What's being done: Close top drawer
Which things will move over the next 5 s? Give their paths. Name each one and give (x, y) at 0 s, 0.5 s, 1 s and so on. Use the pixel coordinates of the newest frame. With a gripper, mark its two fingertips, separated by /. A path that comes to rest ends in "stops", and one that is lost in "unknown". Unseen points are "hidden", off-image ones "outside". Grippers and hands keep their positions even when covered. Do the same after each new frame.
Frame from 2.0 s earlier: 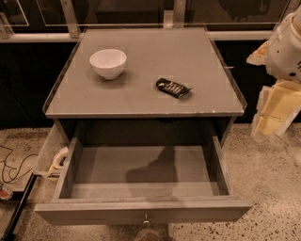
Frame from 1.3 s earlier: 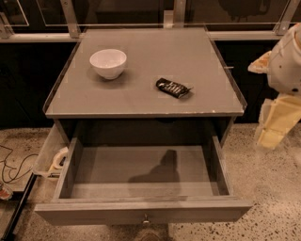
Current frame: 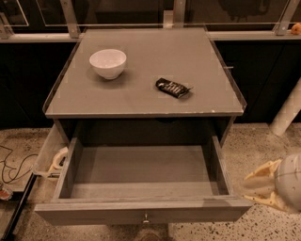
grey top drawer: (144, 170) (144, 170) (144, 170) (144, 170) (144, 170) (144, 170) (144, 170) (144, 169) (144, 169) (144, 162) (145, 152)
robot gripper with yellow fingers: (244, 179)/(244, 196) (240, 185)/(240, 201) (236, 192)/(236, 205) (226, 199)/(225, 211) (207, 210)/(207, 218) (200, 213)/(200, 219) (193, 215)/(193, 221) (193, 214)/(193, 220) (193, 215)/(193, 220) (196, 200)/(202, 236) (193, 182)/(196, 229)

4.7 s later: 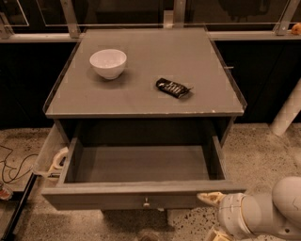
grey top drawer: (144, 159) (145, 148) (145, 139) (145, 132) (145, 129) (145, 129) (145, 129) (145, 129) (145, 129) (145, 129) (145, 132)
robot gripper with yellow fingers: (198, 195)/(205, 239) (190, 176)/(191, 223) (180, 161)/(179, 185) (180, 154)/(179, 163) (180, 152)/(180, 156) (183, 158)/(183, 162) (186, 150)/(186, 180) (186, 135)/(185, 190) (181, 134)/(177, 181) (179, 138)/(177, 174) (179, 141)/(180, 181)

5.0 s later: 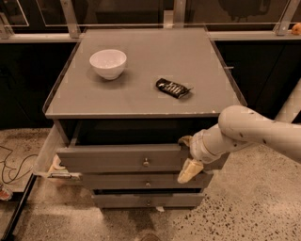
robot gripper with yellow fingers: (179, 141)/(180, 181) (183, 137)/(184, 185) (187, 132)/(189, 188) (188, 133)/(190, 187) (182, 147)/(182, 174) (180, 147)/(182, 162) (180, 150)/(182, 157) (181, 153)/(182, 158) (181, 154)/(182, 159) (181, 154)/(182, 159) (183, 145)/(183, 173)

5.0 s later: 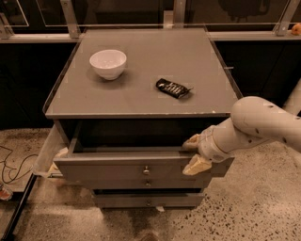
grey top drawer: (145, 137) (145, 137) (145, 137) (145, 137) (145, 137) (145, 137) (145, 137) (145, 137) (145, 137) (145, 135) (145, 127)
robot gripper with yellow fingers: (183, 145)/(183, 173) (185, 133)/(188, 184) (187, 128)/(190, 187) (188, 131)/(192, 186) (190, 154)/(192, 184) (190, 172)/(191, 180) (188, 171)/(188, 176) (183, 172)/(184, 177) (183, 173)/(183, 178) (184, 168)/(186, 185) (185, 150)/(193, 204)

